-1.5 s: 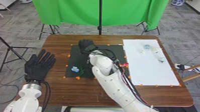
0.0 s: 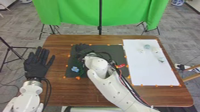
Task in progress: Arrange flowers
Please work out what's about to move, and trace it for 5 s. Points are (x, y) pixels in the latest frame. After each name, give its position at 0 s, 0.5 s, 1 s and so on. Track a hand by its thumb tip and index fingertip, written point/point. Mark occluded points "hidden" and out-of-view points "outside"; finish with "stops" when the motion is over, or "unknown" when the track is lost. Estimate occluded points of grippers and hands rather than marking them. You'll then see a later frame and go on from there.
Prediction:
pale blue flower: (162, 59) (162, 59) (162, 59) (162, 59) (161, 60) (138, 52) (97, 54) (83, 58) (86, 59) (88, 59) hidden
left black-gloved robot hand: (54, 56)/(48, 50) (48, 58)/(44, 53) (43, 61)/(40, 56) (45, 61)/(41, 57) (47, 62)/(43, 57) (47, 63)/(44, 58) (50, 61)/(47, 56) (53, 60)/(51, 55) (55, 60)/(54, 56) (56, 60)/(55, 56) (56, 59)/(54, 54)
right black-gloved robot hand: (77, 58)/(75, 49) (119, 58)/(117, 51) (162, 58)/(160, 53) (160, 61)/(160, 57) (159, 64)/(160, 60) (139, 57)/(138, 52) (100, 57)/(99, 52) (84, 61)/(84, 55) (86, 62)/(86, 54) (87, 63)/(88, 54) (88, 64)/(89, 54)

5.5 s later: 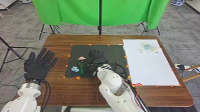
small white flower with yellow centre: (141, 51) hidden hidden hidden hidden (104, 54) (102, 59) (100, 63) (98, 67) stops
left black-gloved robot hand: (57, 58)/(54, 53) (56, 60)/(53, 55) (54, 62)/(52, 57) (53, 64)/(50, 59) (53, 64)/(50, 59) (53, 64)/(49, 59) (52, 63)/(47, 58) (51, 62)/(45, 57) (49, 61)/(44, 56) (48, 63)/(44, 58) (47, 64)/(44, 59)
right black-gloved robot hand: (88, 65)/(90, 54) (104, 62)/(106, 54) (120, 59)/(122, 53) (137, 56)/(138, 52) (120, 56)/(120, 51) (106, 56)/(106, 51) (105, 58)/(105, 52) (105, 60)/(104, 53) (111, 60)/(112, 52) (144, 51)/(152, 39) (153, 54)/(156, 46)

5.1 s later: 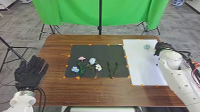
wide cream flower: (157, 50) (151, 49) (124, 48) (113, 55) (113, 60) stops
round teal flower: (147, 47) (147, 47) hidden (147, 47) (147, 47) (147, 47) (147, 47) (147, 47) (145, 48) (141, 49) (137, 49)
left black-gloved robot hand: (47, 64)/(44, 60) (48, 65)/(44, 60) (48, 64)/(45, 60) (48, 64)/(45, 60) (49, 65)/(45, 60) (49, 65)/(46, 60) (49, 65)/(46, 60) (50, 64)/(47, 59) (51, 65)/(48, 60) (52, 66)/(49, 61) (53, 67)/(49, 62)
right black-gloved robot hand: (154, 55)/(156, 49) (150, 55)/(151, 50) (128, 55)/(124, 48) (116, 58)/(112, 51) (115, 62)/(111, 54) (115, 64)/(111, 55) (122, 60)/(120, 52) (140, 50)/(140, 44) (145, 48)/(147, 43) (142, 51)/(144, 46) (140, 54)/(140, 48)

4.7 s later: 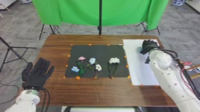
round teal flower: (140, 50) (136, 48) (136, 48) hidden hidden hidden hidden (122, 68) stops
left black-gloved robot hand: (53, 67)/(49, 62) (52, 67)/(49, 62) (52, 67)/(48, 62) (52, 68)/(48, 63) (52, 68)/(48, 63) (52, 67)/(48, 62) (52, 67)/(48, 62) (52, 67)/(49, 62) (52, 67)/(49, 62) (51, 65)/(48, 60) (45, 55)/(42, 50)
right black-gloved robot hand: (141, 53)/(143, 47) (140, 55)/(138, 49) (143, 48)/(137, 42) (135, 54)/(133, 47) (136, 57)/(133, 53) (132, 62)/(126, 56) (127, 64)/(124, 59) (121, 66)/(121, 62) (119, 65)/(121, 61) (120, 61)/(124, 55) (128, 46)/(131, 41)

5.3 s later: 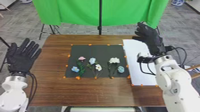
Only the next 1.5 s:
left black-gloved robot hand: (41, 49)/(38, 44) (35, 52)/(32, 47) (36, 53)/(32, 48) (37, 52)/(33, 47)
right black-gloved robot hand: (132, 38)/(135, 32) (129, 39)/(132, 34) (129, 41)/(133, 35) (130, 42)/(133, 37)

